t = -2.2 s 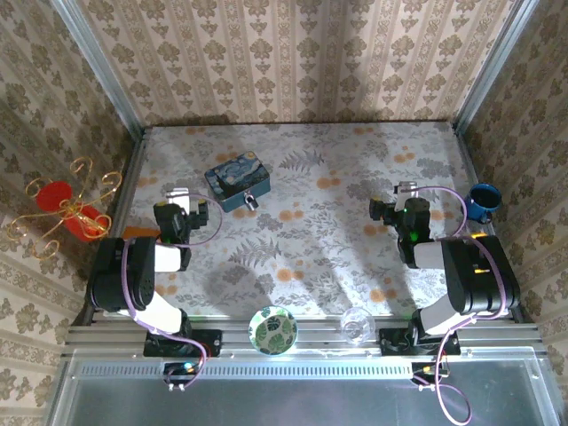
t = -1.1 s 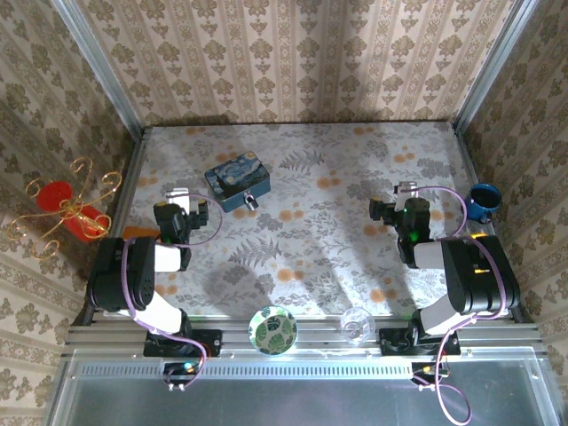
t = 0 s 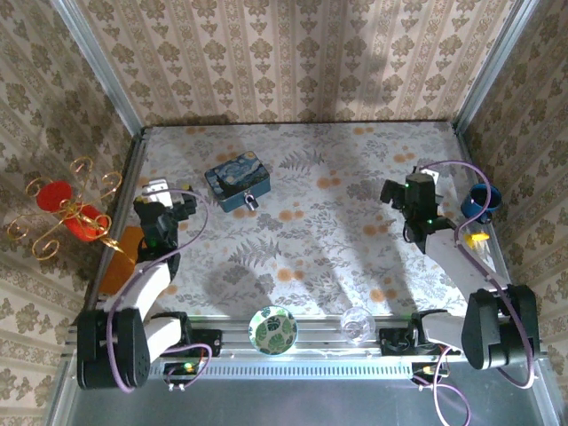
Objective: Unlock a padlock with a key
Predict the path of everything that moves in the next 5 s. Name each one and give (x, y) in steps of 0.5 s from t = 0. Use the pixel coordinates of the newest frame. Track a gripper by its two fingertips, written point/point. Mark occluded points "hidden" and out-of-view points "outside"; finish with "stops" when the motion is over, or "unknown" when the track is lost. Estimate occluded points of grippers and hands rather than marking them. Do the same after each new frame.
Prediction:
robot's left gripper: (147, 198)/(178, 186) (173, 207)/(199, 192) (190, 211)/(214, 197) (194, 210)/(218, 196) (196, 208)/(220, 195) (197, 208)/(221, 195) (196, 203)/(219, 188) (249, 195)/(272, 200) (287, 196)/(301, 212) (295, 187)/(303, 197) (301, 195)/(302, 195)
robot's right gripper: (394, 185)/(426, 195) (385, 220)/(412, 229) (383, 215)/(407, 223) (384, 221)/(399, 226) (383, 220)/(393, 223) (390, 220)/(390, 220) (372, 208)/(372, 208) (331, 191)/(331, 191) (312, 190)/(312, 190) (307, 192)/(307, 192) (305, 193)/(305, 193)

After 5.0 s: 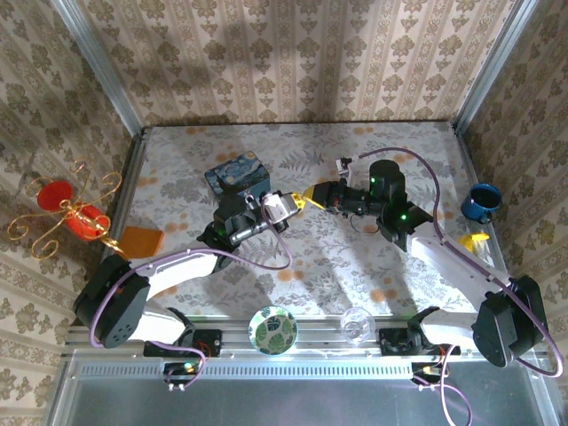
small silver key: (301, 197) (299, 200) (296, 203) (295, 205) (295, 206) (295, 207) (297, 205) (305, 202) (313, 203) stops
robot's left gripper: (301, 195)/(302, 195) (294, 197)/(295, 197) (287, 197)/(287, 198) (287, 201)/(288, 202) (289, 203)/(289, 203) (290, 202)/(290, 202) (287, 198)/(290, 203) (254, 181)/(285, 206) (221, 182)/(245, 177) (241, 189)/(261, 181) (282, 193)/(294, 192)
robot's right gripper: (305, 193)/(305, 193) (305, 194)/(307, 196) (304, 200)/(312, 204) (301, 198)/(307, 202) (300, 201)/(306, 205) (297, 204)/(302, 207) (299, 205)/(299, 205) (316, 198)/(316, 198) (322, 204)/(322, 204) (330, 207)/(331, 207) (320, 204)/(320, 204)

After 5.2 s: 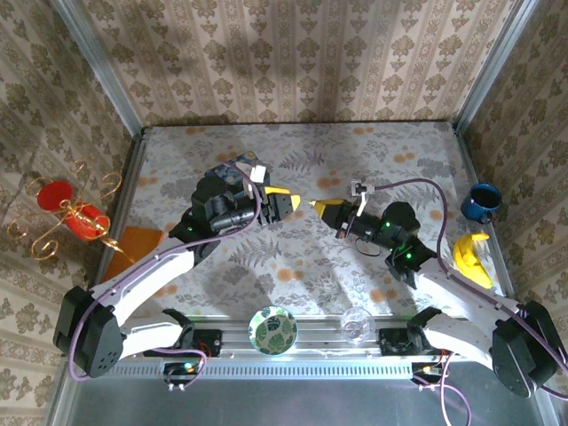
small silver key: (311, 203) (305, 197) (304, 196) (303, 196) (302, 195) (298, 199) (290, 207) (292, 213) (294, 212) (292, 206) (293, 205)
robot's left gripper: (287, 192)/(297, 192) (292, 191)/(298, 192) (297, 190)/(300, 191) (298, 188)/(299, 188) (297, 186)/(298, 187) (297, 185)/(297, 185) (282, 187)/(282, 187) (288, 205)/(289, 205) (293, 203)/(293, 203) (289, 193)/(289, 193) (289, 192)/(289, 193)
robot's right gripper: (317, 203)/(317, 203) (311, 197)/(311, 197) (310, 196)/(310, 196) (309, 195)/(309, 195) (308, 195)/(308, 195) (307, 195)/(307, 195) (315, 205)/(322, 194) (310, 213)/(314, 200) (296, 210)/(298, 202) (292, 212)/(294, 206) (293, 210)/(293, 207)

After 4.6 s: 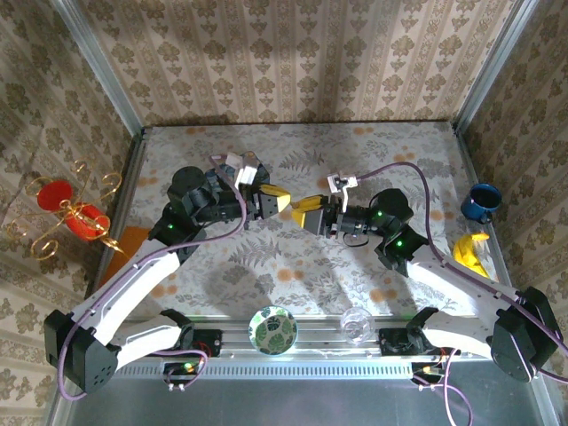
small silver key: (292, 204) (293, 205) (293, 205) (292, 201) (305, 207) (309, 221) (309, 220) (308, 218) (307, 217) (309, 226) (311, 236)
blue painted tin box: (238, 181) (238, 181) (238, 181) (238, 181) (238, 181) (238, 181) (238, 181) (238, 181) (238, 179) (252, 187) (265, 196)
robot's left gripper: (289, 192)/(289, 193) (289, 193)/(289, 193) (289, 194)/(289, 194) (274, 182)/(283, 191) (226, 196)/(252, 183) (233, 205)/(262, 191) (236, 205)/(258, 195) (240, 203)/(255, 195) (245, 200)/(252, 197) (249, 203)/(256, 199) (274, 220)/(280, 215)
robot's right gripper: (293, 212)/(293, 207) (293, 210)/(294, 206) (294, 208)/(294, 206) (296, 204)/(296, 204) (309, 210)/(309, 210) (312, 224)/(312, 224) (312, 224)/(312, 224) (312, 222)/(312, 222) (311, 221)/(311, 221) (313, 226)/(313, 226) (318, 243)/(318, 243)

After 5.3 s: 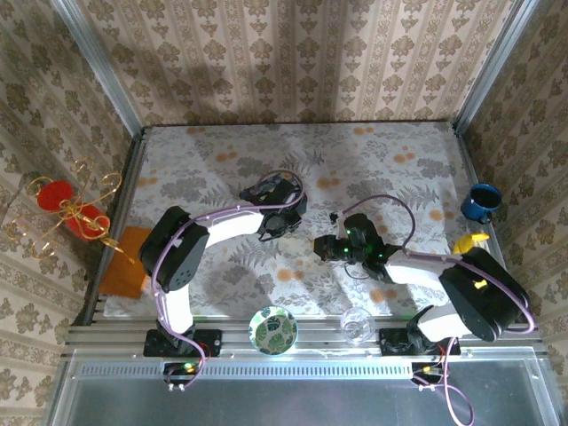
silver padlock: (292, 225) (296, 227) (297, 228) (298, 228) (299, 228) stops
blue painted tin box: (273, 201) (279, 202) (281, 203) (283, 203) (284, 203) stops
robot's left gripper: (284, 225)/(290, 219) (289, 227)/(295, 222) (292, 228)/(297, 222) (293, 228)/(298, 222) (294, 228)/(299, 223) (295, 229)/(300, 223) stops

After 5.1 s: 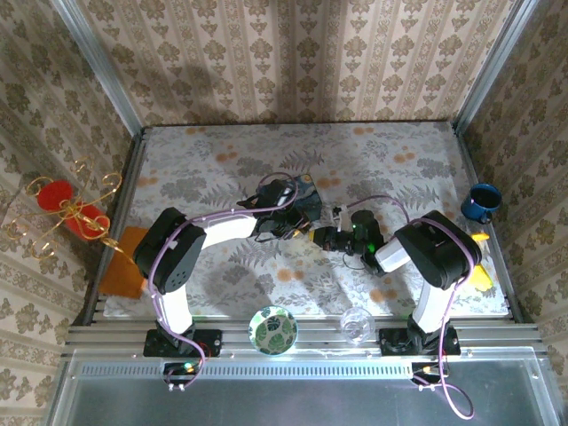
small silver key: (308, 233) (308, 230) (308, 227) (317, 228) (320, 233) (316, 236) (311, 232) (311, 227) (309, 228) (306, 225) (304, 224)
robot's right gripper: (311, 233)/(311, 233) (311, 229)/(311, 229) (311, 227)/(316, 227) (319, 225)/(324, 225) (323, 235)/(329, 235) (316, 239)/(321, 239) (314, 234)/(319, 235) (313, 229)/(317, 229) (311, 230)/(311, 230) (308, 228)/(308, 228) (306, 223)/(306, 223)

